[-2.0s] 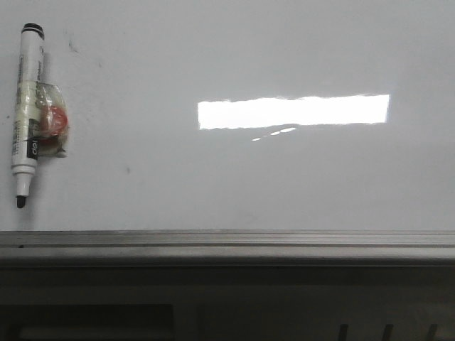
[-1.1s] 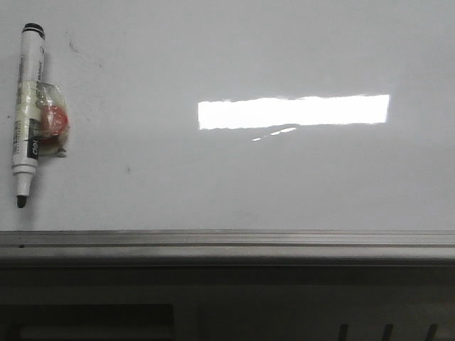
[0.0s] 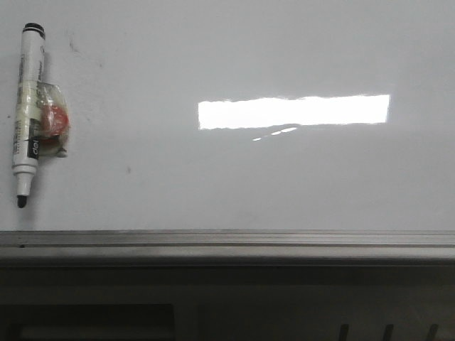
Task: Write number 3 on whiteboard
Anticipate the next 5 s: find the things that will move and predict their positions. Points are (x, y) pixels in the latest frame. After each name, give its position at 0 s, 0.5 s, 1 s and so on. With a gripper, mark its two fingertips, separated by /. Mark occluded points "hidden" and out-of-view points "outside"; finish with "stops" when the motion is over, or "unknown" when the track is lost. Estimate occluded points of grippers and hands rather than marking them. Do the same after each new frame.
white marker with taped red magnet: (31, 114) (31, 114) (31, 114) (31, 114) (31, 114) (31, 114) (31, 114) (31, 114) (33, 114) (77, 104) (122, 94)
left gripper: outside outside outside outside outside outside outside (44, 144)/(5, 135) (60, 147)/(20, 139) (83, 158)/(51, 139) (105, 169)/(82, 139)

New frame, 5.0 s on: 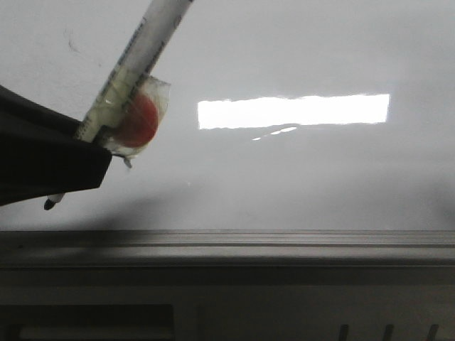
white marker with taped red magnet: (122, 94) (130, 112) (135, 122) (135, 122) (140, 101) (173, 24) (203, 1) (210, 21) (207, 75) (190, 97) (148, 74)
left gripper: (105, 169)/(82, 139) (104, 185)/(86, 150) (104, 194)/(89, 156) (106, 194)/(90, 154) (92, 187)/(76, 142) (40, 154)/(22, 98) (30, 135)/(7, 81) (30, 135)/(7, 81) (30, 135)/(7, 81) (51, 144)/(28, 90) (105, 166)/(82, 112)
right gripper: outside outside (193, 105)/(234, 100) (159, 109)/(197, 106) (142, 87)/(177, 86) (171, 11)/(203, 13) outside outside outside (184, 68)/(217, 68) (141, 37)/(181, 40)

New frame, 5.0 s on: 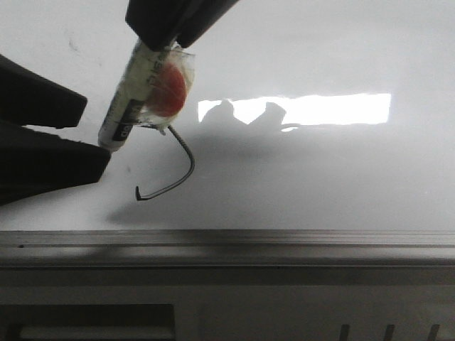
white marker with taped red magnet: (148, 74) (139, 78) (138, 71) (108, 86) (79, 101) (55, 114) stops
left gripper: (105, 166)/(82, 112) (132, 146)/(107, 102) (129, 139)/(102, 104) (108, 144)/(68, 96) (87, 149)/(34, 88) (70, 153)/(7, 82) outside outside outside outside outside
right gripper: (141, 37)/(181, 40) (131, 43)/(172, 44) (128, 34)/(169, 38) outside outside outside outside outside outside outside outside

